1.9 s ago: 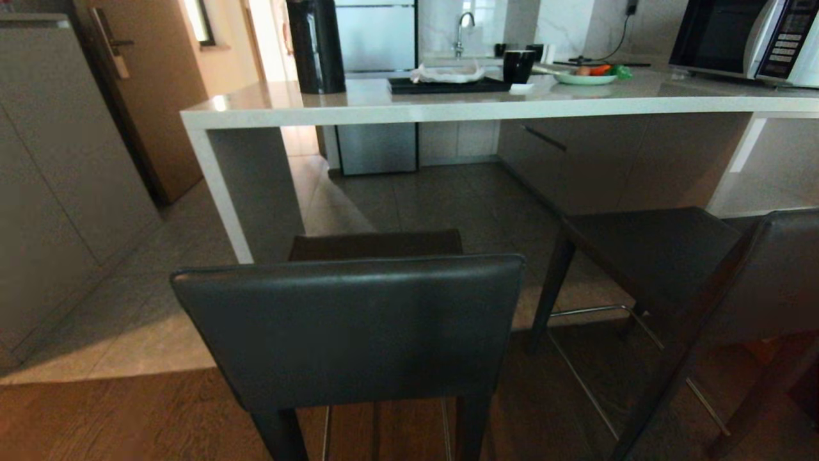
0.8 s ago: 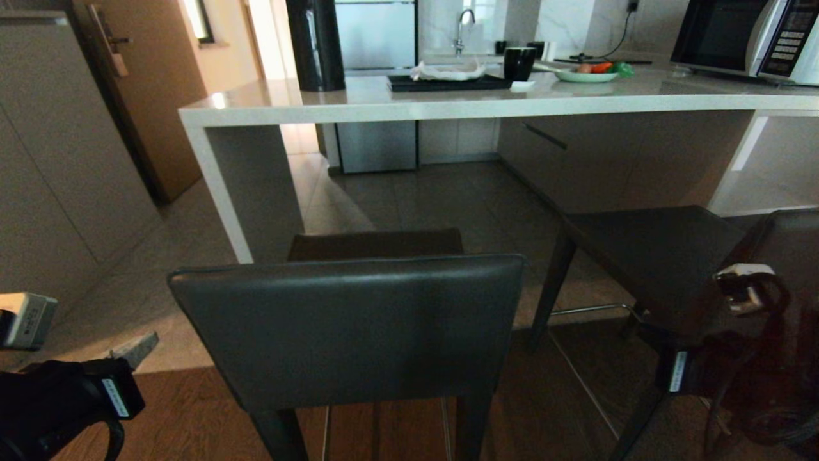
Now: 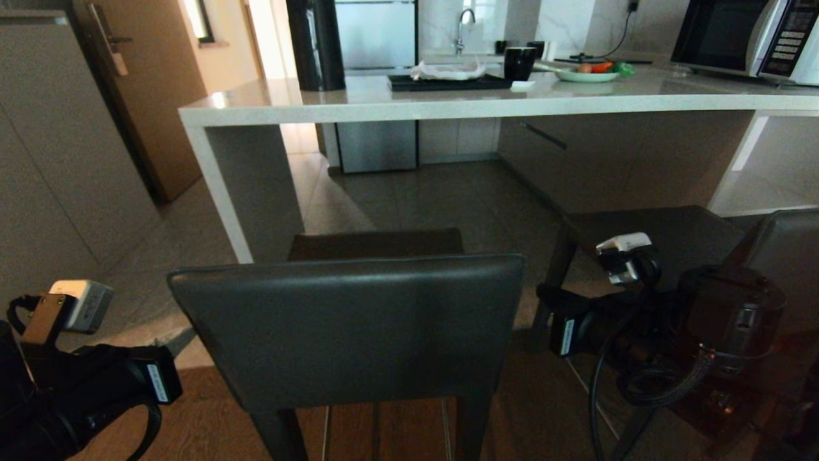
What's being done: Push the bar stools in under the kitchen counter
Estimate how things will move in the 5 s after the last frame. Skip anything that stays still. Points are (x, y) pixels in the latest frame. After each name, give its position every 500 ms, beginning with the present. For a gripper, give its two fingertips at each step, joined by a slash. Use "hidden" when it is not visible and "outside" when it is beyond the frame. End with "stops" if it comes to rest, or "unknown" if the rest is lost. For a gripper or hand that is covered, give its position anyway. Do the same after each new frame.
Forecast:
dark leather bar stool: (358, 343) (358, 343) (357, 341) (354, 335) (351, 325) (354, 320) (355, 317) (356, 312) (352, 310) (349, 312) (363, 306)
robot's left gripper: (196, 320)/(199, 320) (199, 307)/(201, 307) (206, 302)/(208, 302) (215, 304)/(217, 304) (222, 298)/(224, 298) (232, 282)/(234, 283) (246, 265)/(248, 266) (252, 257)/(253, 257) (242, 259)/(244, 259) (239, 270)/(240, 270) (250, 259)/(252, 260)
robot's right gripper: (540, 281)/(541, 281) (515, 275)/(516, 275) (503, 273)/(504, 273) (490, 261)/(491, 260) (483, 244)/(484, 244) (477, 246)/(478, 245) (472, 247)/(473, 247) (471, 241)/(472, 241) (469, 231)/(470, 231) (458, 236)/(459, 235) (482, 239)/(483, 239)

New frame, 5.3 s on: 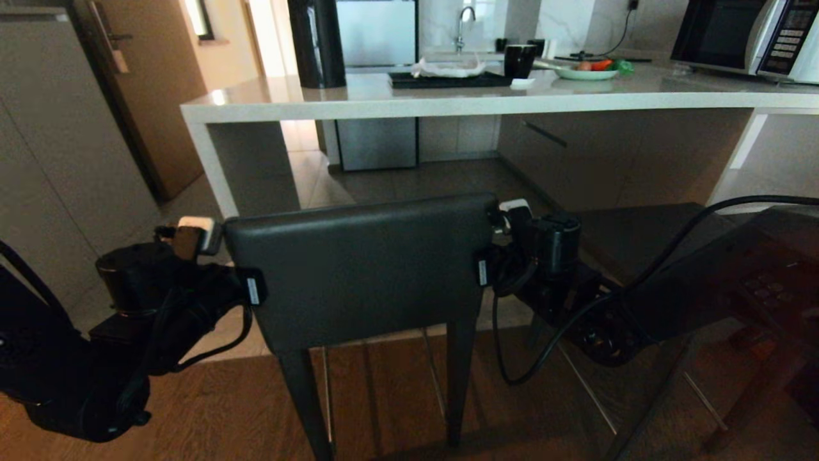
dark leather bar stool: (701, 312) (701, 312) (701, 312) (701, 312) (704, 315) (721, 336) (738, 359) (753, 381) (760, 394) stops
robot's left gripper: (263, 250)/(264, 250) (279, 250)/(281, 250) (280, 239)/(282, 239) (270, 240)/(272, 240) (268, 244)/(269, 245) (267, 244)/(269, 244) (265, 243)/(267, 244) (264, 244)/(266, 244) (265, 251)/(267, 251) (256, 249)/(258, 250) (214, 260)/(216, 260)
robot's right gripper: (482, 240)/(483, 240) (483, 244)/(484, 243) (483, 244)/(484, 244) (484, 242)/(484, 241) (483, 239)/(484, 238) (483, 237)/(484, 237) (482, 236)/(483, 236) (481, 236)/(482, 236) (478, 239)/(479, 239) (477, 238)/(478, 238) (522, 233)/(523, 233)

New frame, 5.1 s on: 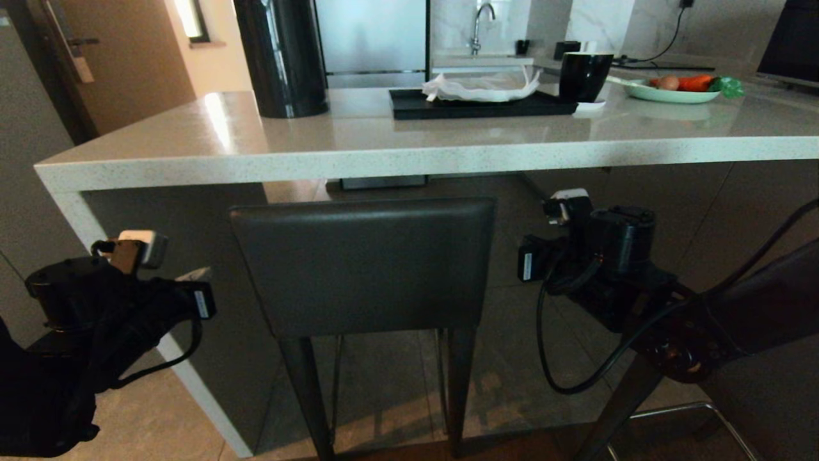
dark leather bar stool: (369, 300) (369, 300) (369, 300) (369, 300) (369, 300) (369, 300) (369, 299) (370, 291) (376, 262) (379, 243) (379, 233)
dark leather bar stool: (760, 394) (760, 394) (760, 394) (760, 394) (760, 394) (760, 394) (759, 394) (754, 386) (735, 361) (719, 344) (705, 334)
robot's left gripper: (210, 264)/(212, 264) (196, 272)/(198, 272) (146, 285)/(148, 285) outside outside outside outside stops
robot's right gripper: (528, 232)/(529, 232) (564, 232)/(566, 231) (741, 231)/(743, 231) outside outside outside outside stops

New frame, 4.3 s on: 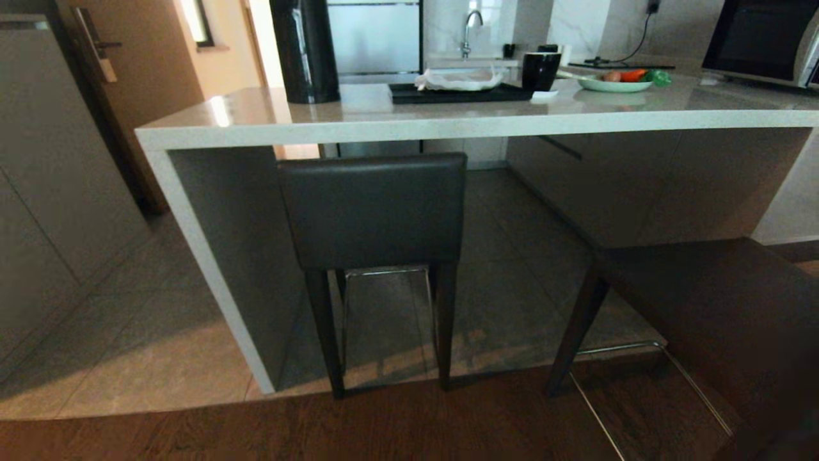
dark leather bar stool: (379, 246) (379, 236) (374, 232) (341, 232) (305, 232) (270, 232) (237, 232) (207, 232) (178, 233) (161, 233) (159, 233)
dark leather bar stool: (723, 347) (710, 337) (699, 333) (674, 333) (649, 336) (621, 336) (588, 336) (522, 338) (457, 340) (416, 341) (408, 342)

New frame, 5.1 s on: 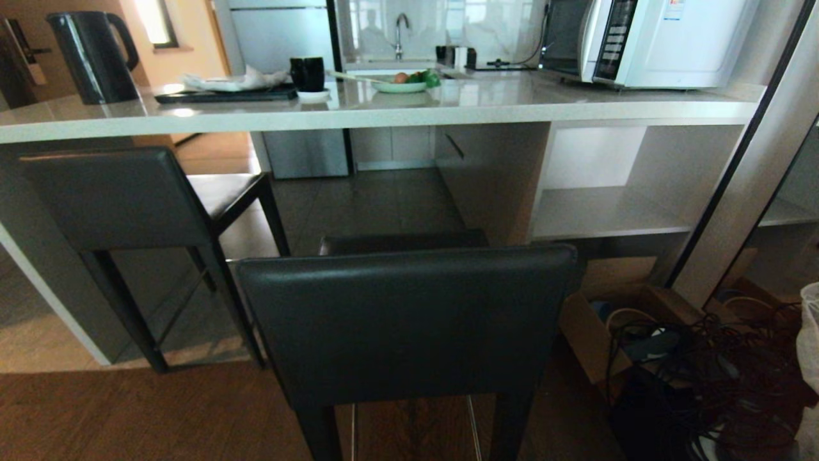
dark leather bar stool: (408, 342) (408, 342) (408, 342) (408, 342) (409, 336) (408, 330) (405, 324) (401, 319) (398, 315) (395, 311) (392, 305)
robot's left gripper: outside (95, 306)/(97, 306) (214, 281)/(216, 281) (246, 284)/(248, 284) (272, 285)/(274, 285) (284, 278)/(285, 278) (288, 250)/(289, 250) (287, 259)/(289, 259) (280, 256)/(282, 256) (282, 253)/(284, 253) (286, 253)/(288, 253)
robot's right gripper: outside (766, 292)/(768, 292) (620, 247)/(622, 247) (556, 269)/(557, 269) (539, 257)/(540, 257) (529, 250)/(530, 249) (518, 254)/(519, 254) (515, 239)/(516, 239) (512, 228)/(513, 228) (505, 218)/(506, 218) (496, 208)/(497, 208)

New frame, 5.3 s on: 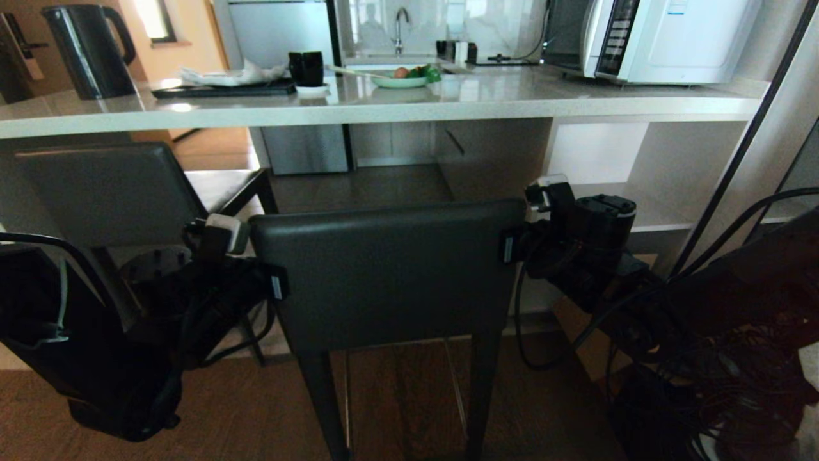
dark leather bar stool: (159, 233) (159, 233) (159, 233) (142, 242) (120, 263) (101, 284) (96, 298) (90, 312) (87, 320) stops
robot's left gripper: (286, 239)/(288, 240) (286, 222)/(288, 222) (287, 233)/(288, 233) (287, 230)/(288, 230) (287, 229)/(289, 230) (287, 229)/(288, 229) (287, 230)/(288, 230) (287, 230)/(288, 230) (266, 245)/(268, 245) (240, 250)/(242, 250) (232, 269)/(234, 269)
robot's right gripper: (497, 215)/(498, 215) (495, 220)/(496, 219) (494, 219)/(495, 219) (493, 219)/(494, 219) (493, 220)/(494, 219) (493, 221)/(494, 220) (493, 222)/(494, 222) (493, 224)/(494, 223) (508, 223)/(509, 223) (540, 216)/(541, 216) (556, 231)/(557, 231)

